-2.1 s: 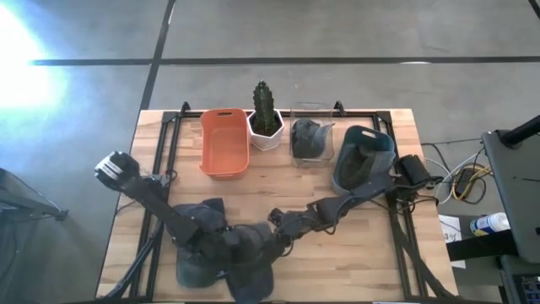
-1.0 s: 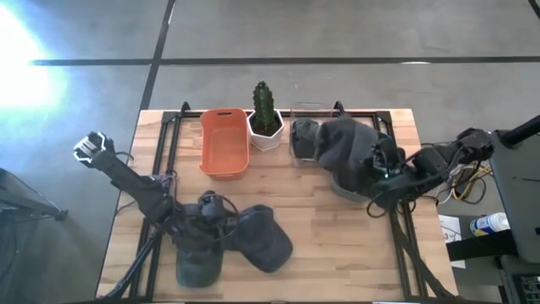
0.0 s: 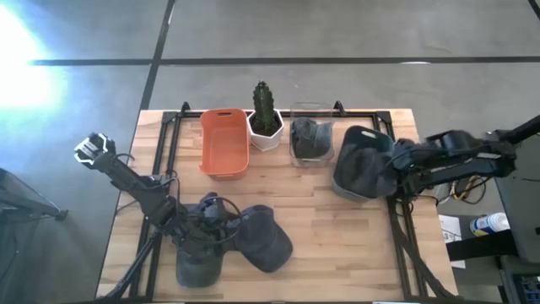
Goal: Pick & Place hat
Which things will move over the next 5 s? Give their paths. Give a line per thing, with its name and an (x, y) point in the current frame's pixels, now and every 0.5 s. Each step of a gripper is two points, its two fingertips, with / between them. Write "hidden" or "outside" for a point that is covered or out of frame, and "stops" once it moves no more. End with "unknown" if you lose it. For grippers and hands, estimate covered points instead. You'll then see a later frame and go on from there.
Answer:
blue denim cap: (260, 237) (260, 237) (260, 237) (260, 237) (260, 237) (259, 236) (254, 231) (249, 188) (235, 158) (220, 128) (217, 135)
robot's left gripper: (241, 218)/(243, 228) (241, 217)/(244, 228) (236, 228)/(238, 237) (241, 228)/(242, 237) (245, 220)/(246, 230) (239, 224)/(240, 233) (239, 232)/(238, 241) (231, 216)/(231, 227) (213, 199)/(216, 209) (224, 186)/(229, 196) (226, 170)/(233, 178)
robot's right gripper: (384, 176)/(384, 176) (371, 170)/(371, 170) (355, 172)/(361, 173) (354, 177)/(362, 178) (306, 246)/(313, 245) (279, 273)/(287, 274) (262, 245)/(268, 247) (264, 195)/(264, 195) (251, 150)/(251, 150) (239, 136)/(239, 136) (233, 143)/(233, 143)

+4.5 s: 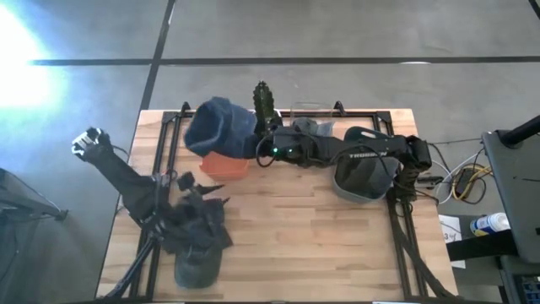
blue denim cap: (220, 128) (217, 135) (215, 141) (217, 143) (224, 144) (220, 137) (214, 121) (216, 129) (220, 140) (224, 142) (224, 142)
robot's left gripper: (224, 186)/(229, 196) (226, 170)/(233, 178) (228, 164)/(234, 171) (231, 164)/(231, 164) (231, 163)/(231, 163) (223, 148)/(223, 148) (207, 120)/(207, 120) (216, 127)/(216, 127) (227, 141)/(230, 142) (238, 151)/(246, 156) (238, 185)/(243, 194)
robot's right gripper: (239, 136)/(239, 136) (233, 143)/(233, 143) (233, 148)/(233, 148) (235, 149)/(236, 149) (235, 155)/(238, 155) (242, 161)/(249, 158) (259, 176)/(267, 172) (266, 183)/(274, 178) (271, 188)/(279, 183) (275, 189)/(283, 184) (277, 202)/(285, 196)

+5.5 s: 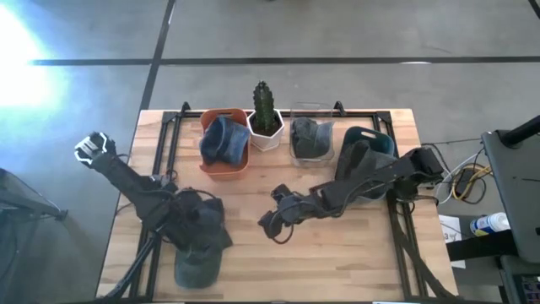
blue denim cap: (195, 223) (224, 228) (242, 232) (243, 233) (244, 233) (243, 230) (238, 232) (235, 234) (238, 230) (241, 220) (248, 188)
gray-green baseball cap: (200, 257) (213, 260) (220, 262) (216, 256) (214, 241) (214, 234) (213, 231) (211, 226) (215, 218) (220, 211) (225, 209)
robot's left gripper: (194, 202)/(200, 209) (225, 225)/(230, 229) (240, 207)/(245, 212) (218, 220)/(225, 224) (251, 194)/(255, 197) (241, 226)/(245, 230) (231, 241)/(237, 246) (224, 238)/(227, 246) (230, 235)/(233, 242) (229, 223)/(232, 231) (224, 206)/(227, 213)
robot's right gripper: (259, 223)/(265, 219) (259, 227)/(266, 223) (262, 228)/(269, 224) (255, 242)/(262, 239) (242, 259)/(246, 254) (261, 222)/(268, 216) (256, 210)/(264, 204) (253, 221)/(258, 215) (244, 233)/(247, 228) (255, 230)/(256, 230) (263, 201)/(263, 200)

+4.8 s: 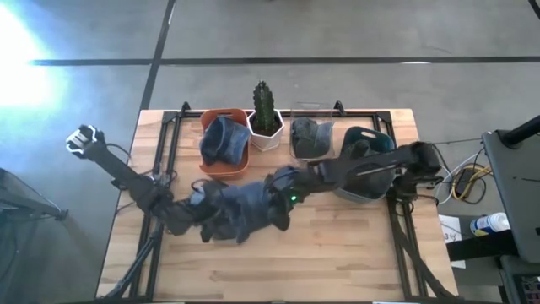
blue denim cap: (242, 209) (257, 156) (243, 147) (233, 144) (227, 142) (228, 145) stops
gray-green baseball cap: (224, 209) (226, 209) (226, 209) (226, 209) (226, 209) (226, 209) (226, 209) (227, 210) (229, 212) (238, 224) (244, 235)
robot's left gripper: (227, 214)/(229, 221) (222, 200)/(224, 206) (216, 196)/(219, 202) (207, 204)/(209, 210) (204, 198)/(204, 205) (203, 203)/(205, 210) (197, 198)/(201, 204) (190, 186)/(196, 190) (193, 182)/(200, 185) (203, 197)/(210, 200) (215, 212)/(222, 216)
robot's right gripper: (262, 217)/(262, 217) (267, 176)/(267, 175) (256, 162)/(256, 162) (232, 150)/(232, 150) (227, 151)/(228, 151) (225, 158)/(229, 156) (229, 175)/(236, 167) (239, 215)/(248, 206) (246, 223)/(254, 219) (260, 242)/(269, 238) (270, 253)/(278, 247)

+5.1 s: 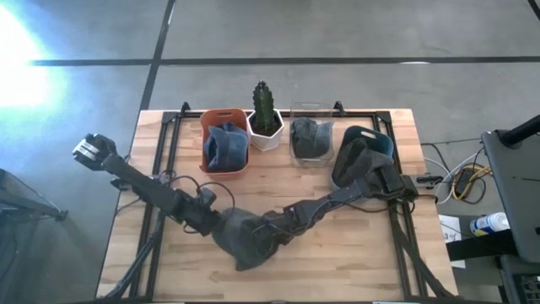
gray-green baseball cap: (245, 237) (256, 241) (254, 241) (253, 238) (259, 237) (271, 238) (277, 237) (289, 240) (307, 221) (321, 145) (336, 114)
robot's left gripper: (215, 215)/(222, 219) (239, 230)/(242, 231) (246, 235)/(249, 238) (248, 236)/(250, 238) (237, 246)/(237, 246) (247, 237)/(247, 238) (255, 232)/(255, 232) (251, 224)/(250, 234) (231, 207)/(235, 218) stops
robot's right gripper: (270, 254)/(278, 247) (271, 254)/(279, 248) (266, 249)/(274, 244) (269, 245)/(276, 239) (277, 234)/(278, 221) (268, 236)/(266, 223) (272, 245)/(271, 235) (280, 242)/(280, 242) (300, 219)/(301, 219) (329, 148)/(329, 148) (342, 113)/(342, 113)

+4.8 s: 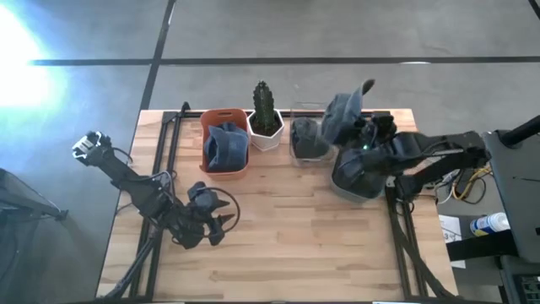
gray-green baseball cap: (344, 115) (323, 111) (316, 131) (309, 134) (308, 139) (309, 137) stops
robot's left gripper: (230, 204)/(235, 215) (230, 203)/(235, 214) (230, 204)/(235, 214) (229, 202)/(234, 212) (228, 202)/(234, 212) (229, 197)/(235, 206) (233, 199)/(230, 212) (246, 178)/(243, 188) (221, 164)/(218, 174) (218, 169)/(215, 178) (220, 182)/(220, 191)
robot's right gripper: (349, 114)/(349, 114) (334, 107)/(335, 107) (329, 125)/(329, 125) (310, 130)/(311, 130) (309, 141)/(310, 141) (317, 133)/(323, 133) (353, 168)/(345, 156) (332, 191)/(324, 180) (343, 169)/(338, 157) (344, 166)/(341, 156) (333, 181)/(332, 172)

